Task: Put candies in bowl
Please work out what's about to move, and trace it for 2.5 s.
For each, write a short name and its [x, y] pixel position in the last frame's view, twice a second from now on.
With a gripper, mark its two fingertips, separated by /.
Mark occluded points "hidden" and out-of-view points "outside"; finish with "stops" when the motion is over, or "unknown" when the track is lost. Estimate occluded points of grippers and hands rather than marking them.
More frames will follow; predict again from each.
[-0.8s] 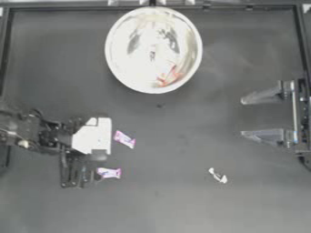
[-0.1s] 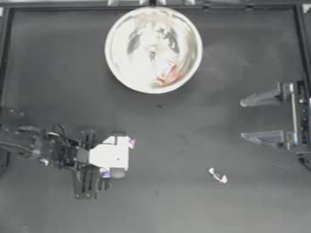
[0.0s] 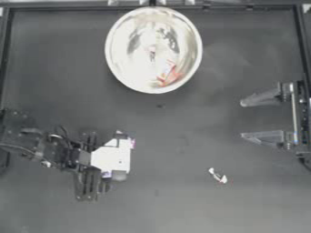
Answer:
purple and white wrapped candy: [109, 173] [109, 173] [109, 172] [110, 170] hidden [122, 147]
left gripper: [111, 186]/[116, 152] [111, 182]/[114, 157] [111, 177]/[113, 163] [112, 172]/[113, 166] [116, 164]/[117, 159] [122, 149]/[123, 144]

